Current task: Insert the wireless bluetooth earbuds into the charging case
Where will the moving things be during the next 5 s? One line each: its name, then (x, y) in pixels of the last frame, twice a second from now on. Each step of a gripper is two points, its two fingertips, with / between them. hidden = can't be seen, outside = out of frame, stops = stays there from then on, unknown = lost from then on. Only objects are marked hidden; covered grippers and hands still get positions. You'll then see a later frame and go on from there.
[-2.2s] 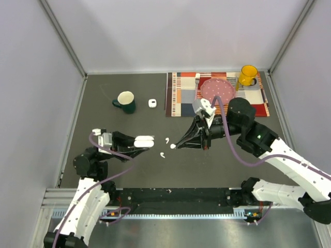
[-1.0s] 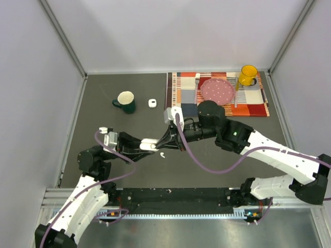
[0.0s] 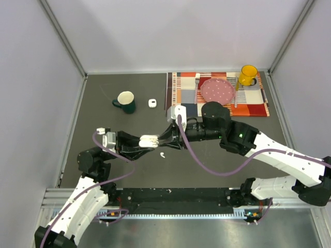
white oval charging case: (148, 141) (148, 141) (148, 141) (148, 141) (146, 137) (139, 134) (133, 135) (127, 136) stops
white clip earbud: (154, 143) (154, 143) (153, 144) (153, 144) (151, 138) (144, 134) (139, 135) (133, 135) stops
robot's left gripper: (153, 141)/(154, 147) (153, 141)/(154, 147) (153, 141)/(154, 147) (153, 141)/(154, 147) (150, 136)/(152, 142) (141, 131)/(144, 136) (133, 130)/(137, 135) (129, 133)/(133, 139) stops
robot's right gripper: (158, 144)/(158, 139) (157, 142)/(157, 142) (156, 146)/(156, 146) (154, 145)/(154, 145) (163, 144)/(163, 139) (184, 107)/(193, 102) (165, 117)/(172, 118) (131, 129)/(137, 129) (129, 144)/(134, 143) (128, 142)/(132, 142) (126, 146)/(129, 145)

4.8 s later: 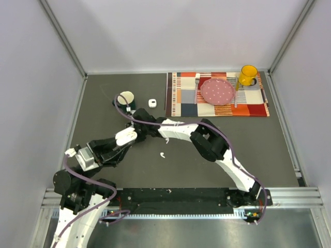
white oval charging case: (126, 136) (126, 136) (126, 136) (125, 136) (124, 135) (126, 134) (128, 133) (130, 132) (131, 131) stops
white clip earbud: (132, 135) (132, 135) (131, 135) (130, 134) (130, 134) (132, 133) (134, 132) (135, 132) (136, 131) stops
white clip earbud: hidden hidden (129, 149) (129, 149) (148, 141) (180, 142) (195, 150) stops
robot's left gripper: (130, 134)/(133, 139) (130, 134)/(133, 139) (129, 133)/(133, 139) (128, 133)/(132, 138) (127, 133)/(131, 138) (128, 133)/(132, 138) (132, 131)/(136, 136) (133, 131)/(137, 135) (134, 130)/(138, 135) stops
robot's right gripper: (126, 146)/(130, 145) (129, 146)/(131, 145) (129, 147)/(132, 146) (130, 148)/(131, 147) (149, 143)/(150, 143) (186, 139)/(187, 139) (199, 149)/(200, 149) (196, 148)/(200, 151) (199, 142)/(203, 143) (195, 147)/(198, 148) (194, 148)/(197, 148)

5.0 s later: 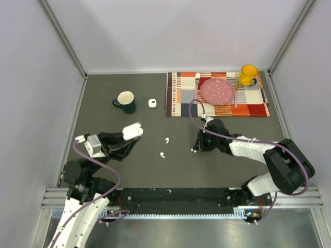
white oval charging case: (133, 132) (133, 132) (133, 132) (133, 132) (133, 132) (133, 132) (134, 132) (134, 132) (134, 132) (140, 134) (146, 138)
white clip earbud: (139, 132) (139, 132) (139, 132) (139, 132) (139, 132) (139, 132) (140, 132) (140, 132) (140, 132) (146, 135) (151, 140)
white clip earbud: (193, 150) (193, 150) (193, 151) (193, 151) (192, 152) (192, 152) (192, 152) (192, 152) (192, 152) (189, 139) (189, 135)
robot's left gripper: (136, 131)/(139, 135) (137, 131)/(140, 136) (137, 131)/(140, 136) (137, 131)/(140, 136) (137, 131)/(140, 136) (137, 131)/(140, 136) (137, 131)/(140, 136) (138, 131)/(141, 136) (138, 131)/(141, 136) (142, 133)/(145, 138) (150, 139)/(152, 144)
robot's right gripper: (194, 148)/(197, 148) (193, 148)/(195, 148) (192, 148)/(195, 149) (191, 147)/(194, 148) (192, 149)/(194, 149) (192, 149)/(194, 150) (193, 149)/(194, 149) (193, 150)/(194, 150) (194, 150)/(194, 150) (189, 136)/(189, 136) (193, 133)/(193, 133)

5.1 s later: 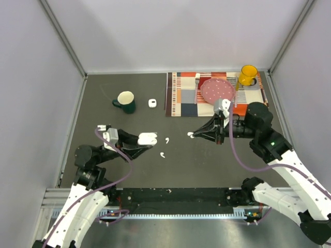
white oval charging case: (147, 139) (148, 142) (150, 146) (151, 146) (151, 146) (151, 146) (151, 147) (151, 146) (151, 145) (150, 145) (149, 142)
white clip earbud: (152, 141) (154, 144) (155, 148) (156, 149) (156, 149) (156, 149) (156, 150) (156, 149) (155, 148) (155, 148) (154, 145)
white clip earbud: (190, 135) (184, 136) (165, 149) (158, 144) (151, 143) (149, 146) (147, 147) (146, 147) (146, 146) stops
robot's left gripper: (151, 140)/(152, 145) (152, 143)/(153, 148) (154, 146)/(154, 152) (155, 147)/(155, 152) (155, 147)/(155, 152) (155, 147)/(155, 152) (155, 147)/(155, 153) (155, 147)/(155, 152) (154, 146)/(155, 151) stops
robot's right gripper: (193, 133)/(193, 133) (186, 135)/(186, 135) (167, 147)/(167, 147) (159, 143)/(159, 143) (154, 142)/(154, 142) (151, 145)/(151, 145) (149, 146)/(149, 146) (149, 146)/(149, 145) (151, 147)/(150, 144) (152, 144)/(152, 139) (158, 138)/(163, 120)

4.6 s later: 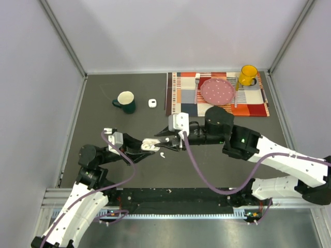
white oval charging case: (150, 145) (149, 142) (148, 141) (148, 139) (149, 139) (151, 141) (152, 142) (152, 144) (156, 136) (166, 128) (195, 126)
white clip earbud: (155, 148) (154, 144) (153, 143) (154, 141) (155, 141) (156, 143) hidden hidden hidden hidden hidden
robot's left gripper: (154, 146)/(155, 151) (152, 142)/(154, 148) (152, 141)/(153, 146) (152, 139)/(153, 144) (153, 140)/(154, 145) (155, 141)/(156, 147) (155, 142)/(156, 148) (156, 143)/(156, 148) (158, 136)/(160, 138) (166, 131)/(169, 131) (198, 129)/(201, 128)
robot's right gripper: (154, 144)/(155, 136) (159, 134)/(167, 114) (167, 113)/(179, 103) (170, 113)/(175, 109) (167, 112)/(178, 112) (157, 121)/(171, 116) (152, 133)/(164, 126) (152, 137)/(165, 128) (176, 125)/(194, 121) (205, 128)/(220, 134) (215, 129)/(229, 136)

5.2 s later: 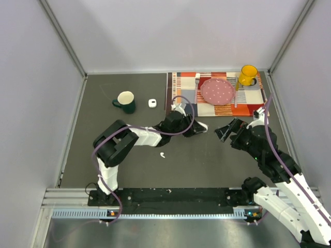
white oval charging case: (201, 127) (203, 131) (203, 132) (202, 134) stops
robot's left gripper: (202, 130)/(205, 128) (205, 134)/(207, 132) (205, 137)/(209, 134) (204, 138)/(209, 135) (198, 141)/(204, 140) (161, 105)/(172, 104) (149, 105)/(160, 104) (145, 103)/(155, 101) (147, 105)/(156, 103) (148, 106)/(155, 104) (146, 110)/(154, 109)

